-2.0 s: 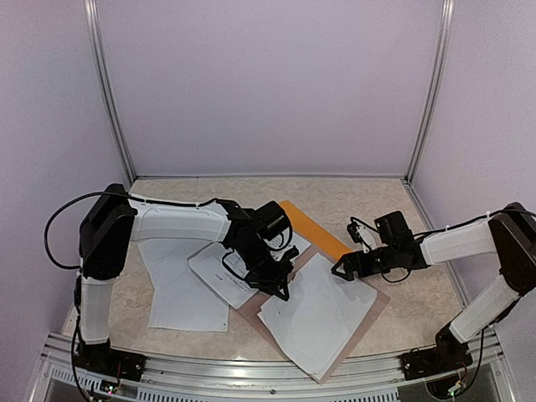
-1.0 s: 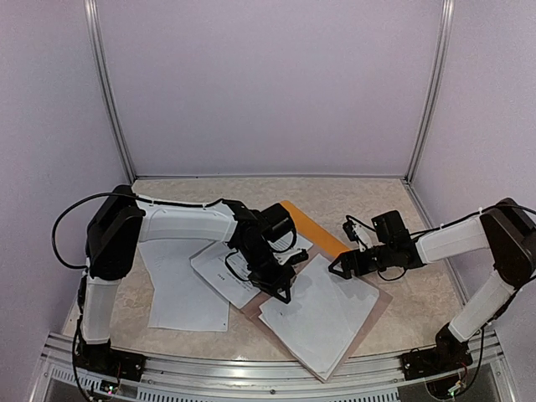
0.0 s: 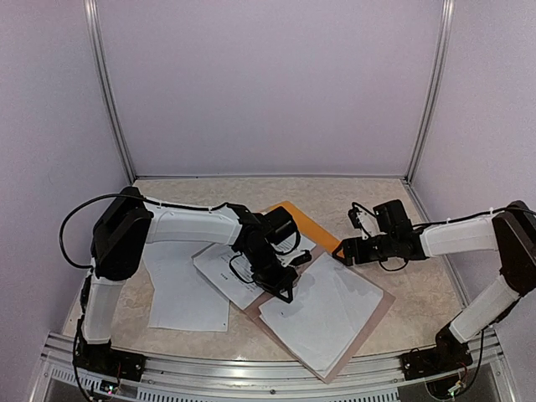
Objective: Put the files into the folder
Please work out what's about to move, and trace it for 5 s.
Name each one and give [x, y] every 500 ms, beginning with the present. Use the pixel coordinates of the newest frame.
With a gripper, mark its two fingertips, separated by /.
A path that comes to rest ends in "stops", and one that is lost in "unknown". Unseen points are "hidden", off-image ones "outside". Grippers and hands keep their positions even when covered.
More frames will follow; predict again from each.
white paper sheets: [322, 312] [322, 312] [322, 312] [322, 312] [324, 314] [326, 316] [327, 318] [327, 319] [324, 311] [320, 299] [319, 297]
robot's left gripper: [291, 301]/[291, 301] [291, 298]/[294, 299] [293, 287]/[299, 289] [301, 277]/[309, 279] [307, 278]/[311, 278] [311, 281]/[311, 281] [312, 282]/[312, 282] [314, 284]/[314, 284] [310, 277]/[310, 277] [303, 265]/[303, 265] [303, 266]/[303, 266]
robot's right gripper: [333, 255]/[352, 252] [346, 274]/[367, 274] [356, 278]/[380, 280] [359, 278]/[384, 281] [359, 279]/[384, 282] [354, 279]/[378, 281] [343, 274]/[364, 275] [346, 276]/[369, 277] [367, 301]/[394, 307] [364, 307]/[396, 312] [353, 292]/[382, 299]

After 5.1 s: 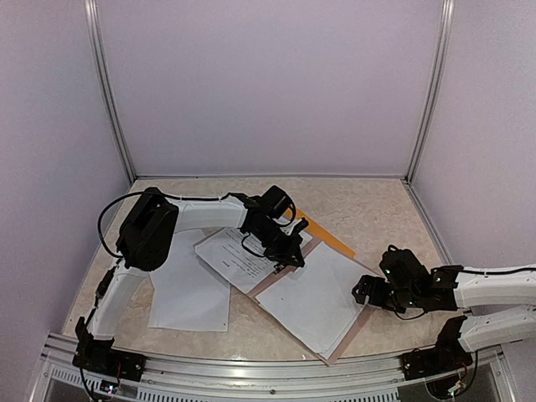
robot's left gripper: [303, 266]/[303, 266] [306, 266]/[306, 266] [309, 268]/[309, 268] [302, 265]/[302, 265] [302, 262]/[302, 262] [303, 264]/[306, 265] [296, 258]/[311, 264] [255, 247]/[282, 256] [202, 266]/[230, 259] [199, 268]/[221, 254] [215, 268]/[227, 256]
robot's right gripper: [353, 291]/[382, 299] [352, 289]/[381, 298] [353, 289]/[381, 298] [354, 290]/[382, 299] [354, 291]/[383, 299] [355, 292]/[384, 300] [354, 293]/[384, 300] [351, 284]/[383, 288] [335, 277]/[367, 275] [325, 282]/[356, 277] [326, 288]/[356, 284]

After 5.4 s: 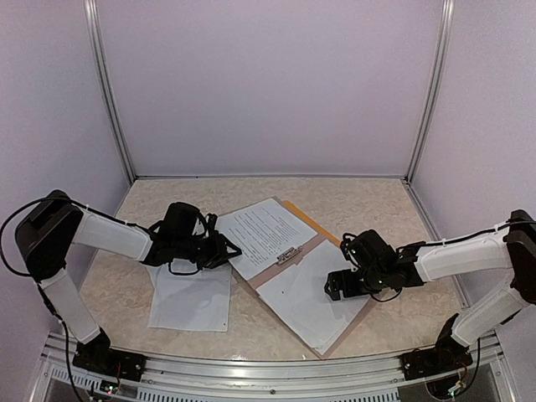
pink clip folder: [295, 273] [302, 275] [315, 280] [338, 289] [357, 293] [359, 298] [360, 306] [361, 311] stops
white paper sheets: [318, 295] [321, 303] [325, 311] [339, 314] [356, 311] [357, 311] hidden hidden hidden hidden hidden
robot's left gripper: [234, 256]/[240, 252] [251, 246]/[251, 246] [264, 257]/[264, 257] [278, 286]/[282, 293] [285, 320]/[289, 334] [288, 329]/[291, 343] [276, 328]/[281, 345] [278, 284]/[295, 298] [303, 296]/[323, 304] [310, 302]/[328, 307] [318, 304]/[326, 305]
robot's right gripper: [325, 289]/[355, 284] [325, 289]/[355, 285] [340, 255]/[371, 256] [360, 238]/[391, 240] [380, 229]/[413, 232] [398, 216]/[431, 221] [393, 229]/[425, 232] [364, 291]/[392, 289] [370, 296]/[400, 301] [369, 303]/[399, 306] [363, 308]/[394, 311]

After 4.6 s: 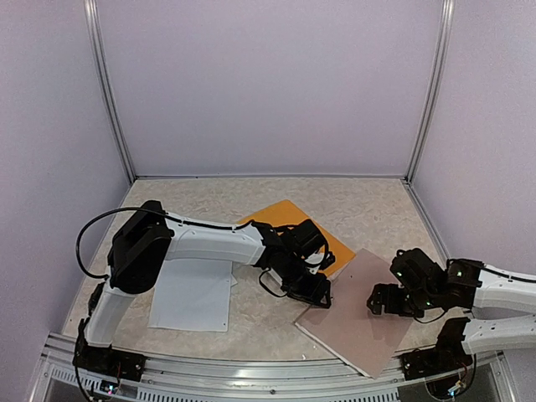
pink clip folder: [362, 311] [366, 311] [368, 306] [372, 301] stops
robot's left gripper: [314, 303]/[329, 307] [319, 303]/[326, 304] [325, 294]/[329, 294] [335, 285]/[340, 284] [335, 279]/[346, 276] [321, 277]/[340, 275] [314, 282]/[334, 282] [318, 281]/[337, 280] [325, 283]/[340, 282] [332, 287]/[338, 285] [338, 280]/[338, 280]
robot's right gripper: [368, 302]/[398, 306] [359, 304]/[391, 307] [353, 279]/[384, 282] [353, 255]/[382, 257] [355, 241]/[384, 240] [380, 263]/[411, 270] [383, 298]/[416, 309] [378, 308]/[411, 319] [363, 287]/[395, 295] [353, 265]/[381, 277] [347, 260]/[374, 272]

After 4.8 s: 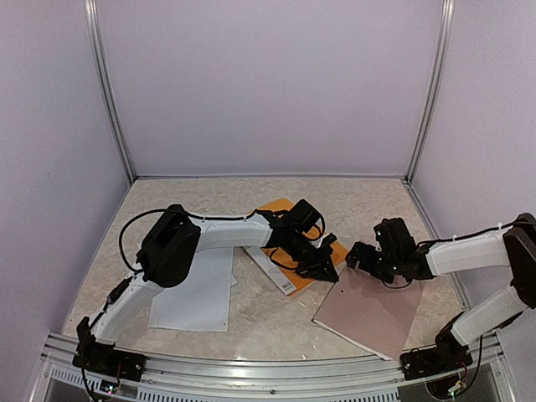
pink clip folder: [369, 298] [369, 298] [363, 289] [356, 280] [369, 273] [374, 271] [374, 271] [381, 272] [394, 273] stops
robot's left gripper: [337, 282]/[337, 282] [327, 285]/[329, 284] [305, 298]/[318, 301] [307, 299]/[321, 305] [333, 274]/[345, 277] [310, 265]/[329, 269] [251, 252]/[280, 256] [229, 266]/[262, 264] [242, 267]/[274, 260] [254, 264]/[280, 254] [252, 261]/[274, 252]
robot's right gripper: [346, 260]/[373, 271] [354, 264]/[381, 275] [332, 248]/[357, 256] [316, 231]/[338, 236] [330, 216]/[353, 221] [340, 193]/[365, 196] [310, 243]/[335, 239] [305, 264]/[330, 260] [330, 258]/[357, 252] [314, 245]/[340, 239] [307, 248]/[327, 249]

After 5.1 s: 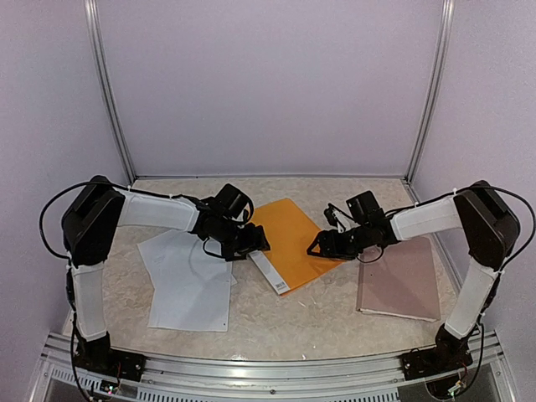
orange folder: [288, 245] [288, 245] [288, 245] [288, 243] [285, 236] [282, 231] [282, 230] stops
robot's left gripper: [246, 256]/[269, 248] [246, 246]/[275, 249] [280, 268]/[299, 289] [281, 272]/[292, 294] [281, 273]/[285, 282] [282, 270]/[282, 270] [280, 260]/[287, 275] [280, 255]/[286, 272] [277, 261]/[282, 278] [276, 260]/[279, 272] [278, 262]/[280, 272]
robot's right gripper: [308, 252]/[327, 254] [315, 244]/[337, 247] [332, 227]/[354, 232] [330, 238]/[352, 243] [330, 242]/[351, 247] [330, 243]/[350, 247] [329, 241]/[350, 246] [328, 243]/[349, 247] stops

